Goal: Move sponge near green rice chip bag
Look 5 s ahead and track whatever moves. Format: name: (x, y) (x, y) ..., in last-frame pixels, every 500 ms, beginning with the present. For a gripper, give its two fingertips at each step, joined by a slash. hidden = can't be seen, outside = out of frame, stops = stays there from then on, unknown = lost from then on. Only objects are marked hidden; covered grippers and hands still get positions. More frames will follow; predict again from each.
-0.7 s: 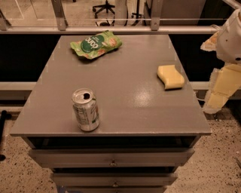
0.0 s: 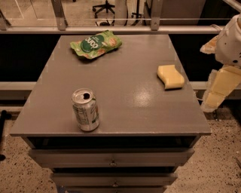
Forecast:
yellow sponge: (171, 77) (171, 77) (171, 77) (170, 75) (169, 74) (169, 71) (166, 67) (165, 65) (154, 65) (138, 63) (123, 61)
robot gripper: (206, 110)/(201, 50) (196, 104)/(198, 54) (187, 98)/(195, 58) (182, 93)/(189, 62) (177, 87)/(183, 67) (173, 81)/(178, 69) (172, 76)/(175, 67) (170, 74)/(173, 65) (159, 74)/(162, 64) (143, 72)/(146, 63) (129, 70)/(132, 60)

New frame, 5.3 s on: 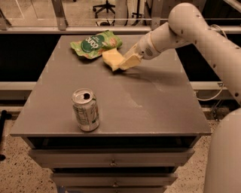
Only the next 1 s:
yellow sponge: (114, 60) (107, 59) (103, 59)
robot gripper: (120, 67)/(122, 58) (113, 66)/(116, 55) (107, 67)/(114, 49)

